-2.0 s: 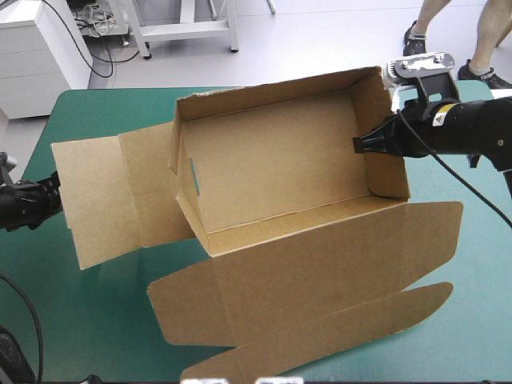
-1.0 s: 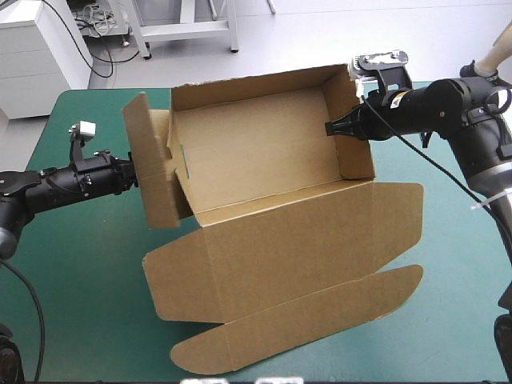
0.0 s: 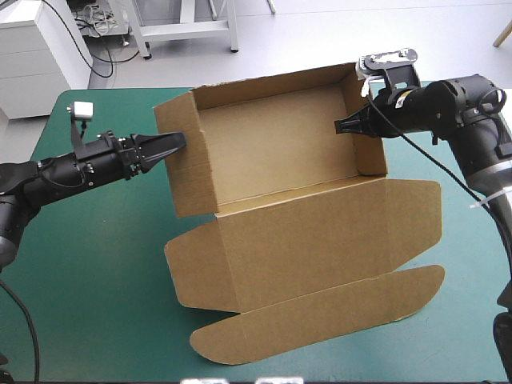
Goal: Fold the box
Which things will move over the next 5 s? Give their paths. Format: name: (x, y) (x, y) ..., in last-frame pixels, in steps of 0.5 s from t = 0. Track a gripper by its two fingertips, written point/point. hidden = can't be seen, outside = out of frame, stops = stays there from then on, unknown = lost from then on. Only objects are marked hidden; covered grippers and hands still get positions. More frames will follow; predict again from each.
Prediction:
brown cardboard box: (292, 212) (295, 213) (287, 210) (282, 208) (283, 205) (281, 200) (277, 190) (275, 190) (282, 228) (287, 250) (290, 254)
left gripper: (184, 138)/(186, 142) (201, 147)/(203, 152) (206, 157)/(205, 161) (209, 161)/(206, 164) (209, 156)/(205, 158) (212, 154)/(206, 157) (210, 150)/(199, 153) (198, 150)/(189, 152) (212, 163)/(204, 164) (224, 175)/(213, 174) (232, 185)/(214, 183)
right gripper: (358, 129)/(364, 128) (358, 129)/(364, 128) (347, 128)/(353, 127) (339, 128)/(346, 127) (337, 126)/(344, 126) (337, 123)/(343, 122) (338, 122)/(345, 121) (339, 125)/(346, 124) (343, 150)/(349, 149) (341, 167)/(353, 165) (333, 175)/(360, 171)

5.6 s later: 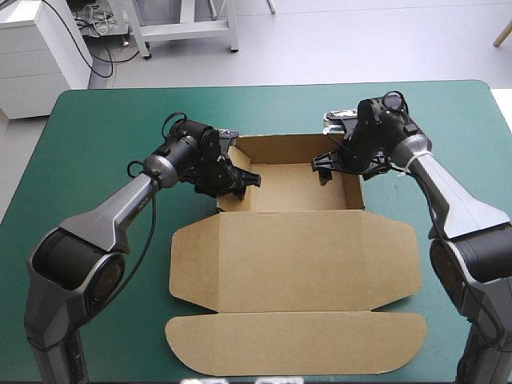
brown cardboard box: (294, 259) (294, 259) (294, 259) (294, 259) (294, 259) (296, 259) (339, 235) (419, 211) (455, 211) (462, 211) (464, 210)
left gripper: (242, 197)/(214, 194) (205, 184)/(175, 181) (169, 171)/(135, 169) (136, 208)/(111, 209) (106, 281)/(99, 285) (94, 314)/(95, 320) (99, 317)/(101, 323) (105, 320)/(106, 326) (106, 321)/(108, 327) (108, 318)/(110, 324) (110, 314)/(112, 320)
right gripper: (323, 185)/(367, 178) (341, 173)/(385, 167) (358, 162)/(402, 156) (356, 166)/(401, 161) (341, 182)/(385, 178) (343, 189)/(366, 186) (393, 163)/(399, 162) (487, 153)/(488, 154) outside outside outside

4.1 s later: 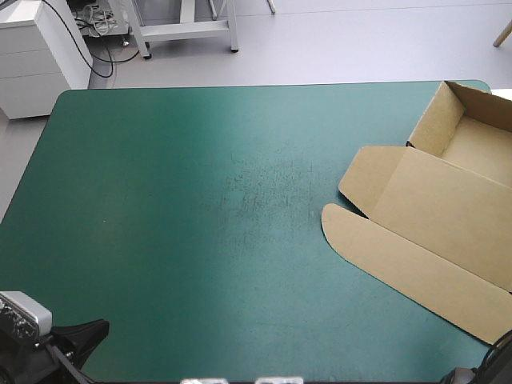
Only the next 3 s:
left gripper: (106, 322)/(108, 327) (109, 317)/(110, 323) (111, 313)/(113, 319) (113, 309)/(115, 314) stops
right gripper: outside outside outside (428, 173)/(476, 191) (432, 209)/(466, 220) (436, 244)/(456, 249) (440, 279)/(446, 278)

